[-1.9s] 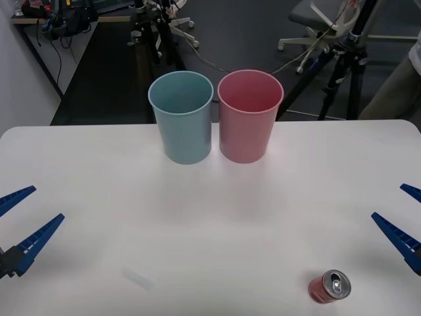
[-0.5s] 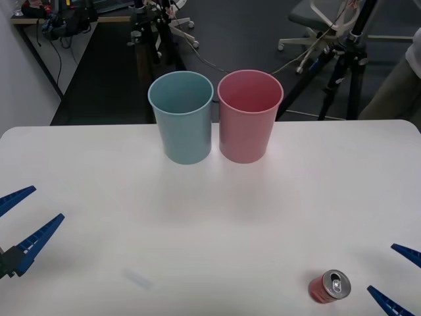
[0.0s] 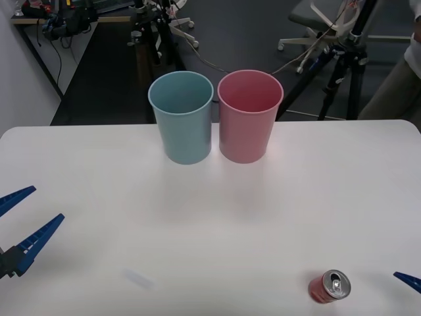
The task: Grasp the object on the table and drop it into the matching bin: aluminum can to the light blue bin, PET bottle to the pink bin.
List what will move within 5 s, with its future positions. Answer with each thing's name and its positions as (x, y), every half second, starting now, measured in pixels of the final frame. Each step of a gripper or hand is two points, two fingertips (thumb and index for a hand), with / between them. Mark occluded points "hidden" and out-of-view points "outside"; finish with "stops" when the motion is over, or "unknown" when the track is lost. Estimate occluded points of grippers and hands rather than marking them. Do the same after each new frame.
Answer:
red aluminum can: (330, 286) (330, 286) (330, 286) (330, 286) (330, 286) (329, 286) (327, 281) (326, 268) (317, 231) (293, 184) (259, 134)
right gripper: (394, 274)/(371, 315) (371, 281)/(347, 315) (357, 276)/(331, 315) (342, 268)/(315, 308) (328, 259)/(301, 298) (320, 261)/(301, 289) (317, 268)/(309, 282) (315, 255)/(307, 269) (307, 219)/(298, 232) (285, 172)/(274, 182) (253, 123)/(241, 132)
human hand: outside (420, 47)/(419, 58) (420, 44)/(416, 57) (420, 38)/(410, 56) (419, 35)/(406, 53) (418, 34)/(403, 52) (419, 33)/(404, 50) (420, 21)/(407, 38) (420, 6)/(411, 20) outside outside

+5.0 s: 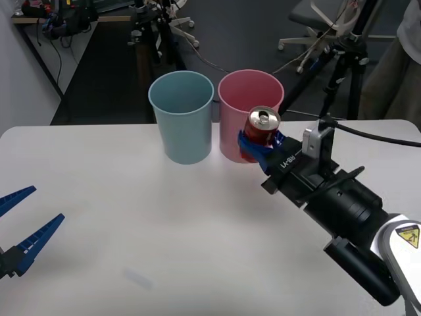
red aluminum can: (259, 134) (226, 89) (208, 67) (192, 50) (185, 47) (186, 51) (184, 88) (185, 114) (187, 119) stops
right gripper: (253, 123)/(241, 132) (222, 77)/(208, 85) (205, 57)/(191, 64) (190, 41)/(177, 47) (184, 39)/(171, 43) (185, 41)/(171, 47) (193, 37)/(160, 47) (196, 36)/(155, 48) (203, 40)/(161, 51) (240, 63)/(199, 78) (294, 97)/(256, 119)

